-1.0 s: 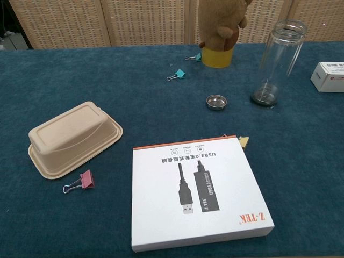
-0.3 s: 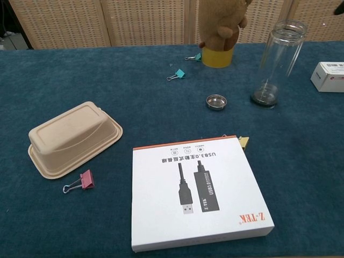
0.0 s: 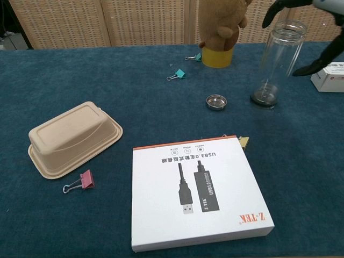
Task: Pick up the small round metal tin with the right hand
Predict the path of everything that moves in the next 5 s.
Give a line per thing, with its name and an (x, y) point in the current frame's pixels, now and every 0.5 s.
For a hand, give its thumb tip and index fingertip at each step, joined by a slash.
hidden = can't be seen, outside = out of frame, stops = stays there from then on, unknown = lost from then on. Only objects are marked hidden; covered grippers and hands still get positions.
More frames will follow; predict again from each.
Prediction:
small round metal tin: (217, 103) (217, 103) (217, 103) (217, 103) (217, 103) (217, 103) (217, 103) (216, 100) (213, 58) (262, 0) (300, 7)
right robot hand: (293, 75)/(263, 27) (248, 86)/(232, 60) (230, 97)/(222, 83) (218, 97)/(215, 88) (215, 100)/(212, 92) (217, 101)/(216, 95) (215, 99)/(217, 97) (214, 96)/(216, 95) (213, 51)/(214, 49) outside (305, 0)/(303, 0)

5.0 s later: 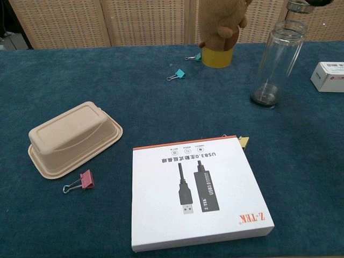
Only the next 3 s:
small round metal tin: (300, 7) (300, 14) (295, 22) (292, 26) (290, 31) stops
right robot hand: (305, 0)/(303, 0) (303, 4)/(303, 3) (298, 11)/(299, 10) (295, 15)/(296, 14) (294, 20)/(292, 18) (300, 13)/(290, 15) (309, 0)/(294, 10)

